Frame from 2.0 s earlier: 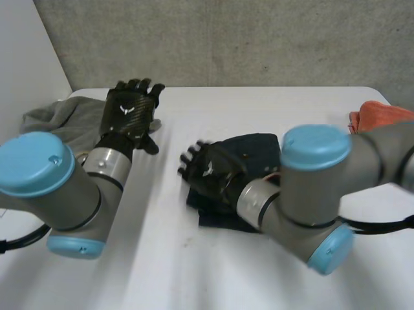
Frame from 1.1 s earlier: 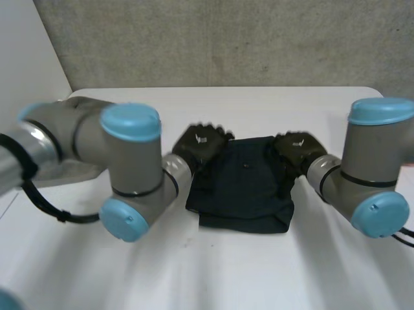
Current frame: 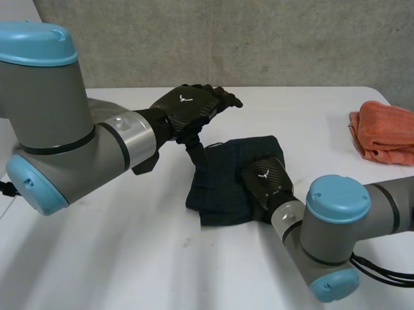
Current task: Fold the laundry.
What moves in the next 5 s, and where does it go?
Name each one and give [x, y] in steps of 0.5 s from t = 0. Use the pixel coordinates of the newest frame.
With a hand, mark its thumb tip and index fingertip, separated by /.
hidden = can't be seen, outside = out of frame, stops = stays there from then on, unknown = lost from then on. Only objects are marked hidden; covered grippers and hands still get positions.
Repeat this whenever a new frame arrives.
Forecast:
dark folded shorts: [237, 181] [292, 147] [370, 44] [387, 116] [386, 116] hidden [386, 116] stops
gray towel: [81, 138] [81, 138] [81, 138] [81, 138] [81, 138] [81, 138] [81, 138] [82, 137] [84, 136] [150, 142] [204, 172]
left robot hand: [203, 166]/[241, 105] [204, 169]/[241, 108] [202, 172]/[240, 112] [204, 183]/[239, 123] [204, 174]/[238, 112] [194, 145]/[222, 75] [120, 142]/[140, 85] [82, 147]/[96, 109] [96, 146]/[108, 122] [189, 151]/[199, 127] [158, 145]/[173, 96]
right robot hand: [257, 216]/[243, 180] [301, 167]/[291, 139] [396, 63]/[382, 36] outside outside [283, 118]/[269, 56] [265, 184]/[246, 125] [260, 233]/[236, 174] [271, 240]/[246, 181] [308, 210]/[291, 151] [313, 207]/[295, 149]

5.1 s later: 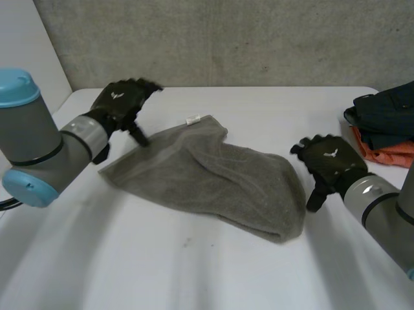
gray towel: [213, 179] [213, 179] [215, 178] [215, 186] [213, 201] [212, 210] [212, 209] [214, 185] [215, 133] [210, 94] [206, 114]
left robot hand: [145, 143]/[161, 88] [126, 192]/[147, 156] [128, 185]/[140, 164] [130, 177]/[138, 164] [135, 172]/[139, 159] [135, 168]/[138, 155] [132, 168]/[134, 155] [113, 141]/[114, 127] [86, 94]/[87, 80] [91, 91]/[96, 78] [98, 145]/[108, 130]
right robot hand: [312, 208]/[293, 150] [289, 239]/[266, 182] [287, 239]/[268, 188] [289, 212]/[270, 164] [292, 171]/[268, 123] [299, 175]/[277, 129] [306, 203]/[293, 172] [332, 134]/[321, 119] [362, 65]/[350, 46] [333, 65]/[323, 46] [325, 129]/[309, 108]

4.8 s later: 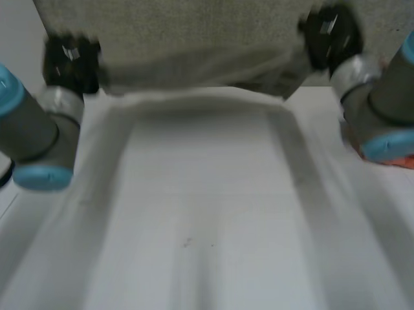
gray towel: [207, 71] [204, 179] [212, 192] [209, 185] [205, 177] [210, 176] [279, 188] [230, 178] [217, 189] [217, 189] [221, 191]
left robot hand: [94, 89]/[101, 76] [103, 229]/[118, 212] [105, 195]/[116, 176] [112, 185]/[122, 148] [120, 174]/[128, 121] [124, 175]/[132, 117] [120, 178]/[129, 119] [113, 171]/[119, 111] [122, 173]/[132, 113] [178, 191]/[194, 139] [178, 188]/[193, 134]
right robot hand: [316, 66]/[307, 45] [339, 223]/[312, 201] [349, 201]/[323, 178] [342, 199]/[320, 167] [335, 197]/[317, 156] [346, 191]/[334, 161] outside [204, 169]/[176, 141] [257, 197]/[233, 145] [271, 219]/[252, 173] [255, 223]/[235, 183]

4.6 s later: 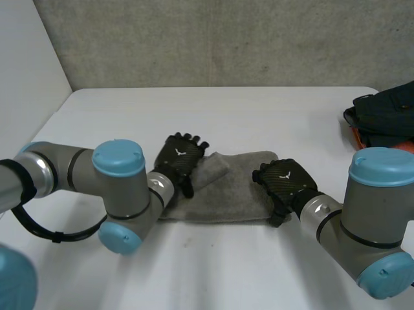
gray towel: [217, 189] [222, 192] [228, 195] [231, 198] [230, 201] [228, 204] [226, 207] [226, 200] [236, 183] [285, 155] [345, 125]
left robot hand: [189, 195]/[206, 145] [175, 186]/[190, 132] [162, 177]/[173, 119] [155, 170]/[165, 108] [171, 171]/[191, 106] [186, 171]/[217, 104] [201, 174]/[238, 104] [202, 177]/[240, 107] [203, 179]/[239, 109] [203, 181]/[239, 113] [202, 184]/[238, 117]
right robot hand: [274, 223]/[256, 179] [250, 223]/[230, 184] [225, 223]/[204, 189] [208, 225]/[186, 193] [222, 237]/[198, 195] [236, 248]/[210, 196] [247, 256]/[220, 199] [243, 240]/[220, 191] [250, 206]/[234, 174] [301, 171]/[289, 143] [362, 135]/[353, 109]

